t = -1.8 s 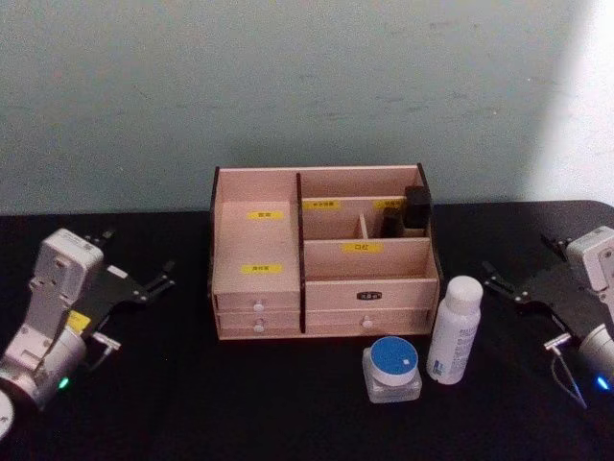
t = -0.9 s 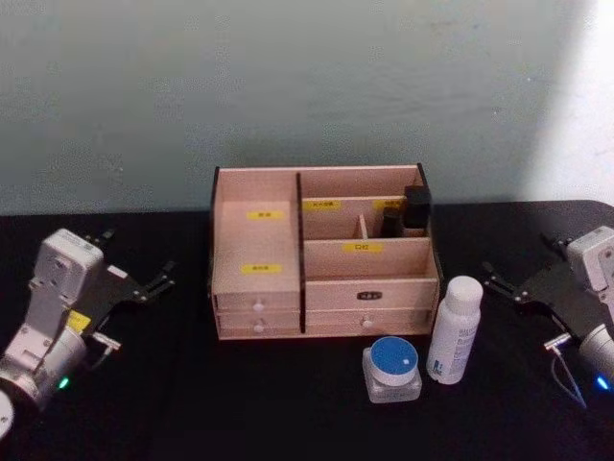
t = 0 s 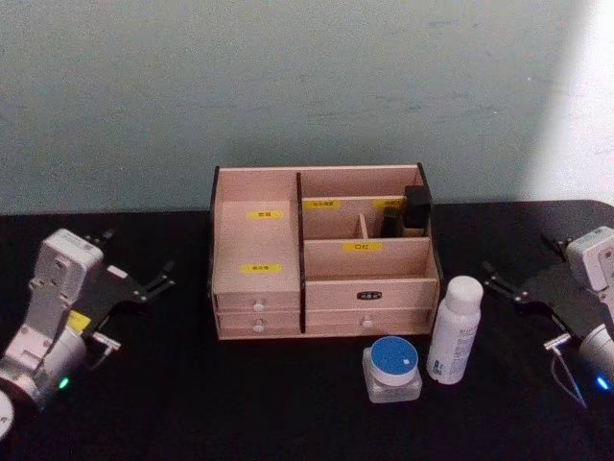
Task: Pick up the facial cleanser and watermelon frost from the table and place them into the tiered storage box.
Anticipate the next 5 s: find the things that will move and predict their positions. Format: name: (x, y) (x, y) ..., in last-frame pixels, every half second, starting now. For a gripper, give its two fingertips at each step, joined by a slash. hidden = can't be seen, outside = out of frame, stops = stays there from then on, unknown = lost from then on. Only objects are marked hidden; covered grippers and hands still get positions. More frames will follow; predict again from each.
robot's right gripper: (489, 264)/(545, 234) (490, 265)/(545, 235) (502, 296)/(557, 264) (514, 345)/(565, 308) (485, 366)/(530, 327) (453, 363)/(496, 325) (440, 349)/(483, 314) (431, 338)/(475, 304) (430, 336)/(473, 302) (432, 333)/(470, 304) (438, 328)/(464, 308)

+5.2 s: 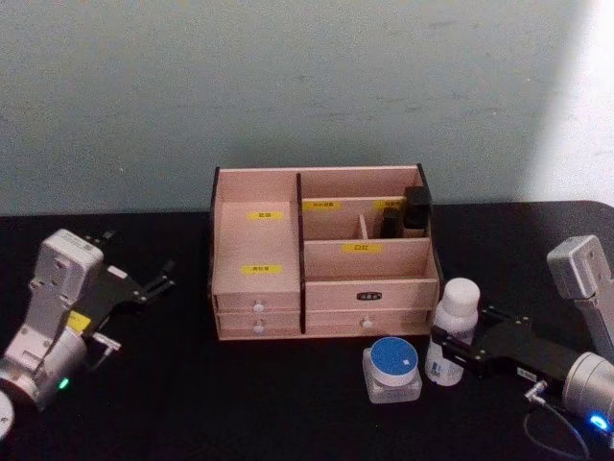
white bottle: (452, 332) (456, 312) (448, 277) (420, 217) (381, 185) (356, 184) (347, 183) (343, 186) (343, 187) (345, 195) (346, 203)
robot's right gripper: (438, 328)/(464, 308) (444, 324)/(469, 303) (444, 278)/(470, 256) (409, 210)/(437, 189) (367, 175)/(394, 156) (340, 176)/(367, 158) (332, 175)/(359, 158) (329, 176)/(355, 160) (329, 183)/(355, 167) (332, 195)/(358, 179) (331, 201)/(357, 185)

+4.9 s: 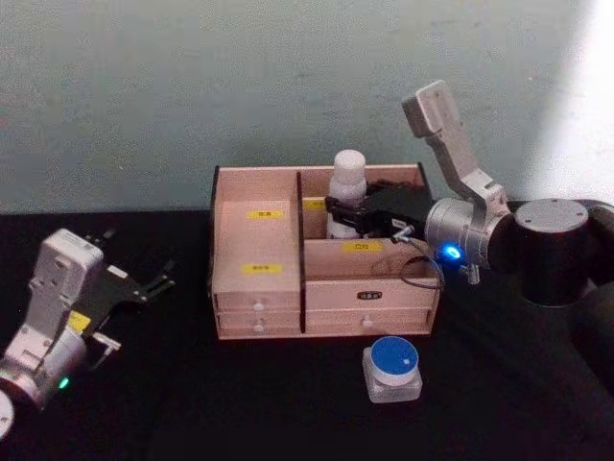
robot's right gripper: (332, 199)/(358, 184) (333, 205)/(359, 190) (332, 206)/(362, 187) (326, 210)/(369, 184) (332, 209)/(375, 182) (366, 264)/(405, 228) (393, 337)/(427, 293) (390, 368)/(423, 324) (381, 377)/(414, 335) (379, 376)/(412, 334) (375, 371)/(409, 330)

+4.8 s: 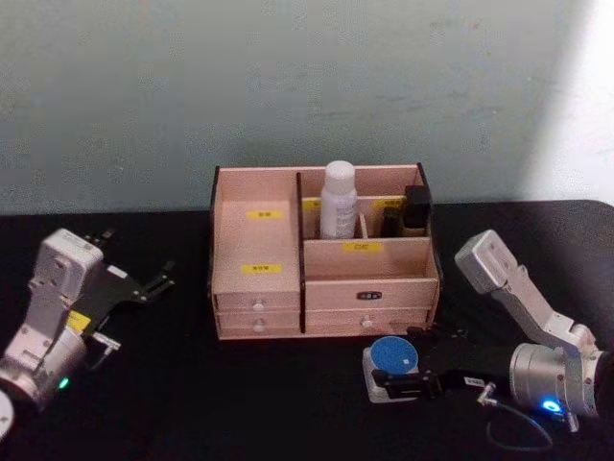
clear jar with blue lid: (392, 371) (392, 371) (392, 371) (393, 370) (394, 367) (396, 364) (379, 327) (357, 281) (316, 254) (284, 232) (268, 230)
robot's right gripper: (377, 374)/(411, 332) (371, 369)/(405, 327) (371, 371)/(404, 329) (371, 369)/(402, 331) (374, 365)/(398, 334) (377, 365)/(401, 333) (370, 326)/(394, 293) (337, 278)/(363, 246) (295, 245)/(322, 216) (262, 219)/(289, 193) (246, 219)/(274, 196)

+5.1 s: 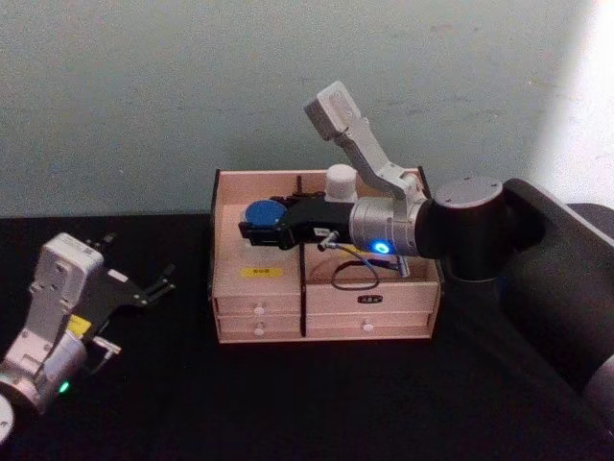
robot's right gripper: (244, 221)/(272, 197) (245, 224)/(273, 200) (242, 227)/(276, 198) (240, 229)/(278, 197) (243, 211)/(282, 178) (292, 189)/(336, 158) (399, 178)/(451, 156) (460, 187)/(520, 172) (468, 221)/(527, 208) stops

